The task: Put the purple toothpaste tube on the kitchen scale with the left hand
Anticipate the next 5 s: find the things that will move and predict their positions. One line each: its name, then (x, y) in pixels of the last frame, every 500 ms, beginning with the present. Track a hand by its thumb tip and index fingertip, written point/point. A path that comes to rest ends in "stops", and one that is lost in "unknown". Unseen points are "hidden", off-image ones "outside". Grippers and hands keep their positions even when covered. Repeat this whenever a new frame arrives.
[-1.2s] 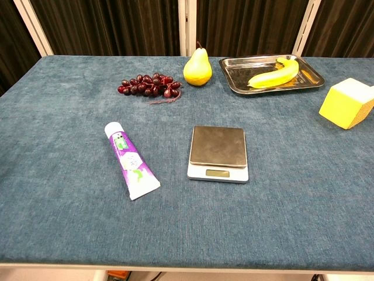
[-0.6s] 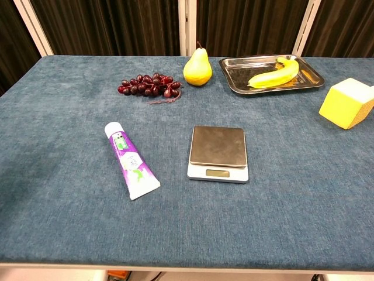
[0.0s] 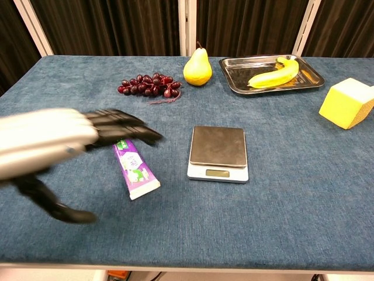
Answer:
left robot hand: (95, 218)/(161, 138) (146, 218)/(205, 149) (166, 196)/(211, 151) (167, 188)/(209, 154) (164, 189)/(207, 157) (168, 192)/(210, 157) (170, 192)/(212, 158) (171, 195)/(212, 159) (173, 198)/(213, 164) (174, 200)/(214, 167) (157, 181)/(198, 145)

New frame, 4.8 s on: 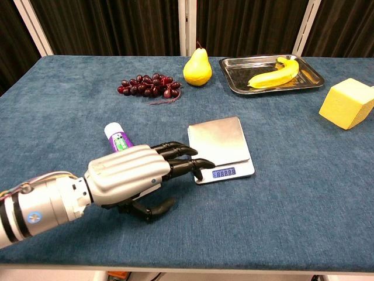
purple toothpaste tube: (132, 162) (132, 162) (132, 162) (132, 163) (134, 163) (137, 158) (161, 147) (205, 137) (215, 135) (215, 141) (212, 139)
left robot hand: (174, 200)/(214, 166) (132, 153)/(173, 113) (99, 157)/(140, 125) (108, 163)/(151, 135) (120, 169)/(152, 151) (133, 168)/(152, 151) (161, 157)/(174, 137) (207, 147)/(217, 126) (216, 146)/(224, 125) (215, 156)/(238, 105) (204, 144)/(231, 79)

